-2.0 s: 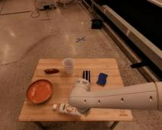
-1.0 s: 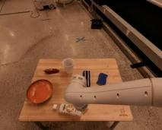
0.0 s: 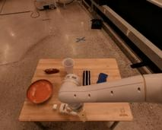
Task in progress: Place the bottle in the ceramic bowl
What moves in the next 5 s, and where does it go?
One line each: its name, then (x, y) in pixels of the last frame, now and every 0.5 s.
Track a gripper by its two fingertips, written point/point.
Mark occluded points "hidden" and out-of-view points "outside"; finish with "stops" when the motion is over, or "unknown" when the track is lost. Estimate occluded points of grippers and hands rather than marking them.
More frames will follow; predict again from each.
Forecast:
white labeled plastic bottle: (68, 110) (67, 110) (66, 110) (65, 110) (64, 110) (63, 110) (62, 110) (60, 108) (58, 106) (56, 104) (54, 102)
robot's right gripper: (82, 119)/(70, 102) (76, 119)/(67, 102) (74, 116)/(67, 100) (73, 111)/(69, 103) (71, 111)/(67, 102) (68, 111)/(64, 102) (67, 110)/(62, 101) (65, 109)/(60, 100) (64, 108)/(60, 99) (63, 105)/(58, 97) (60, 105)/(56, 97)

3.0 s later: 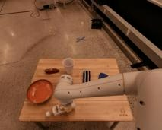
white labeled plastic bottle: (62, 110) (60, 108) (58, 106) (56, 104) (54, 102) (52, 100) (50, 98) (48, 96) (46, 94) (44, 92) (42, 90)
robot's right gripper: (67, 110)/(62, 101) (65, 109)/(60, 100) (64, 108)/(60, 99) (63, 105)/(58, 97) (60, 105)/(56, 97) (60, 104)/(56, 97) (55, 97)/(54, 97) (46, 92)/(46, 92) (41, 88)/(40, 87) (43, 90)/(39, 85) (47, 90)/(41, 83)

